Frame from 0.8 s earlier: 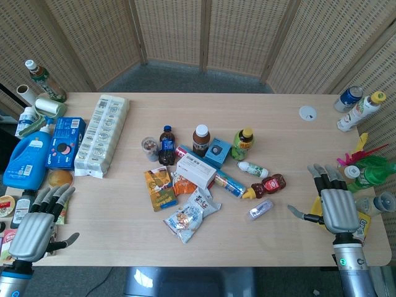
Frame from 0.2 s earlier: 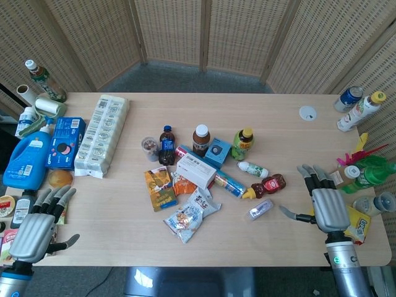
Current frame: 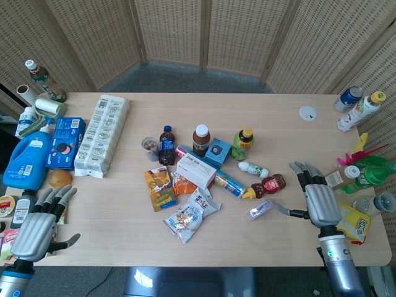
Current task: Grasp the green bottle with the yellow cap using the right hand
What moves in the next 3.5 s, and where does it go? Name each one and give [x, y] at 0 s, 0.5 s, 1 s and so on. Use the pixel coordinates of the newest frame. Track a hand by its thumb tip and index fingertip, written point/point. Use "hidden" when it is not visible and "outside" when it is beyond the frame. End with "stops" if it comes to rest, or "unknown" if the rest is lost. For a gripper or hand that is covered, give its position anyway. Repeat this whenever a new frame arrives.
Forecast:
green bottle with yellow cap: [242, 144] [242, 144] [242, 144] [242, 144] [240, 142] [238, 142] [248, 138] [257, 134]
left robot hand: [80, 235]/[77, 189] [80, 233]/[77, 187] [80, 232]/[77, 185] [79, 231]/[76, 185] [74, 231]/[70, 185] [68, 233]/[62, 187] [71, 233]/[66, 186] [77, 235]/[74, 188]
right robot hand: [271, 201]/[290, 164] [253, 176]/[268, 142] [241, 166]/[256, 133] [237, 156]/[251, 128] [231, 147]/[246, 121] [228, 149]/[241, 121] [237, 144]/[247, 126] [246, 139]/[262, 121]

